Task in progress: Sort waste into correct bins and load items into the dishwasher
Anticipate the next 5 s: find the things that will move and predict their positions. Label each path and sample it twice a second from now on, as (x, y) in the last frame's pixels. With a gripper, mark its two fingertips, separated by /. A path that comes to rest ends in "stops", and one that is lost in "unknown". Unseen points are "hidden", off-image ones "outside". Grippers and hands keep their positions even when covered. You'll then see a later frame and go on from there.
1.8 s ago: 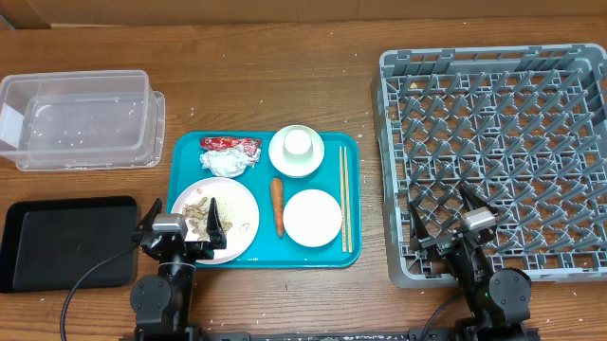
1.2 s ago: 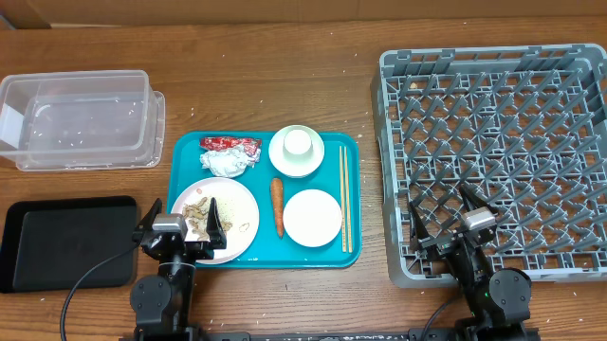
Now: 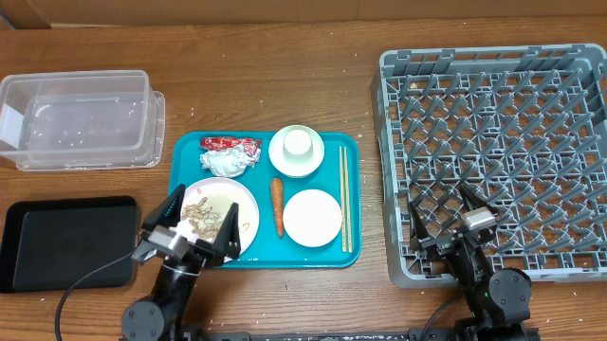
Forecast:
left gripper: (182, 186)/(235, 204) (197, 163)/(245, 182) (225, 155)/(255, 168) (252, 159)/(260, 173) (247, 159)/(260, 182) (241, 173)/(262, 186) (236, 187)/(263, 190) (236, 193)/(265, 192) (233, 193)/(262, 191) (222, 188)/(246, 186) (230, 195)/(249, 192)

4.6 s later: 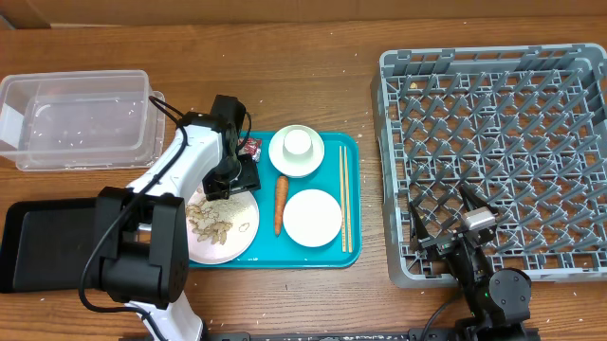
large pink plate: (214, 220) (214, 220) (214, 220) (216, 220) (211, 220) (202, 218) (195, 213) (188, 200) (155, 193) (121, 200) (97, 208)
rice and peanut scraps: (212, 220) (212, 220) (212, 220) (214, 220) (209, 220) (201, 218) (194, 214) (187, 202) (155, 196) (121, 201) (97, 214)
left gripper: (220, 188)/(243, 185) (232, 197)/(250, 194) (241, 202)/(257, 197) (246, 203)/(256, 199) (243, 205)/(250, 202) (238, 201)/(244, 199) (231, 196)/(238, 193) (227, 184)/(233, 182) (190, 171)/(196, 168) (144, 170)/(151, 167) (102, 176)/(108, 173)

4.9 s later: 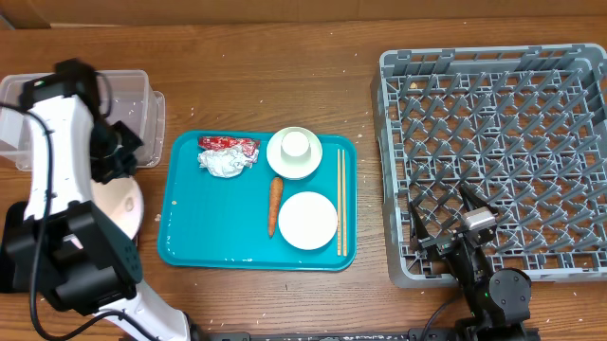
large pink plate: (99, 208) (91, 208) (86, 205) (83, 202) (70, 201) (61, 186) (82, 185) (117, 194) (152, 202) (176, 209) (194, 215)
rice and peanut scraps: (99, 210) (91, 225) (88, 235) (87, 241) stops
left gripper: (109, 175)/(116, 172) (81, 179)/(87, 175) (64, 180)/(71, 174) (51, 182)/(59, 172) (31, 183)/(40, 173) (17, 174)/(25, 164) (50, 173)/(58, 164) (106, 176)/(113, 170) (162, 179)/(168, 175) (197, 186)/(204, 183) (223, 195)/(229, 192)

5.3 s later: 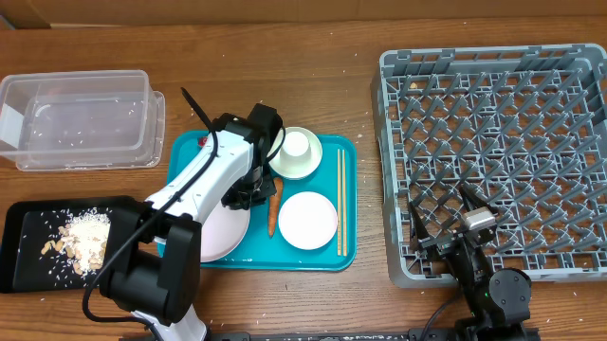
large pink plate: (206, 219) (209, 219) (209, 219) (209, 219) (207, 219) (187, 212) (129, 181) (64, 184) (40, 189) (41, 192) (67, 182)
left gripper: (240, 201)/(247, 198) (239, 201)/(250, 198) (237, 192)/(256, 188) (241, 206)/(257, 201) (240, 209)/(249, 205) (224, 195)/(230, 192) (165, 155)/(172, 151) (69, 159)/(76, 154) (15, 168)/(24, 158) (2, 179)/(8, 168) (33, 172)/(40, 160)

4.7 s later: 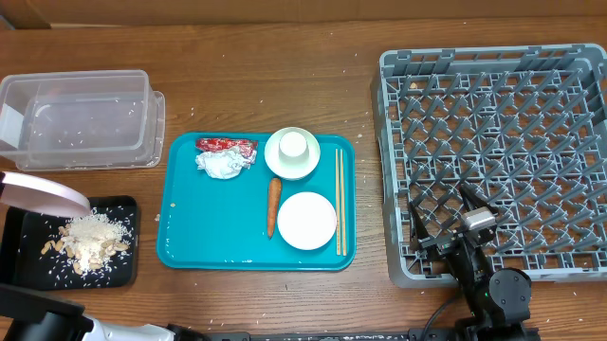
large pink plate: (43, 195) (88, 170) (185, 191) (215, 209) (215, 217) stops
left gripper: (0, 186)/(3, 174) (62, 160)/(72, 147) (207, 173)/(213, 170) (251, 191)/(258, 189) (250, 206)/(260, 202) (245, 203)/(267, 198) (209, 135)/(230, 124) (209, 153)/(238, 145) (207, 162)/(240, 153) (209, 166)/(232, 160) (208, 157)/(223, 153)

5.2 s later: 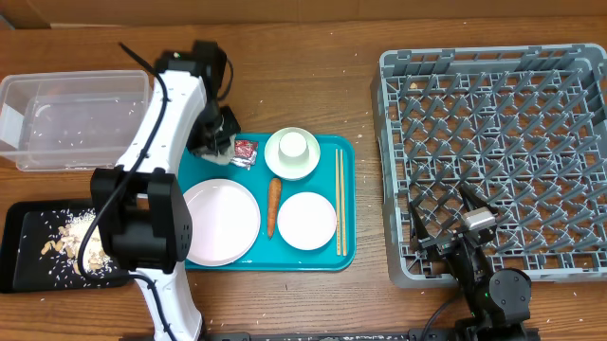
crumpled white napkin: (215, 151) hidden (106, 119) (117, 121) stops
red foil wrapper: (228, 150) (228, 150) (228, 150) (228, 150) (228, 150) (228, 150) (231, 154) (224, 151) (164, 88) (107, 104) (85, 121)
left gripper: (207, 150)/(220, 146) (147, 96)/(162, 92) (81, 102)/(101, 99) (123, 107)/(149, 101) (198, 134)/(222, 124) (208, 153)/(225, 139) (217, 159)/(225, 150) (214, 147)/(220, 142) (154, 86)/(161, 82) (98, 95)/(114, 89) (97, 111)/(118, 100)

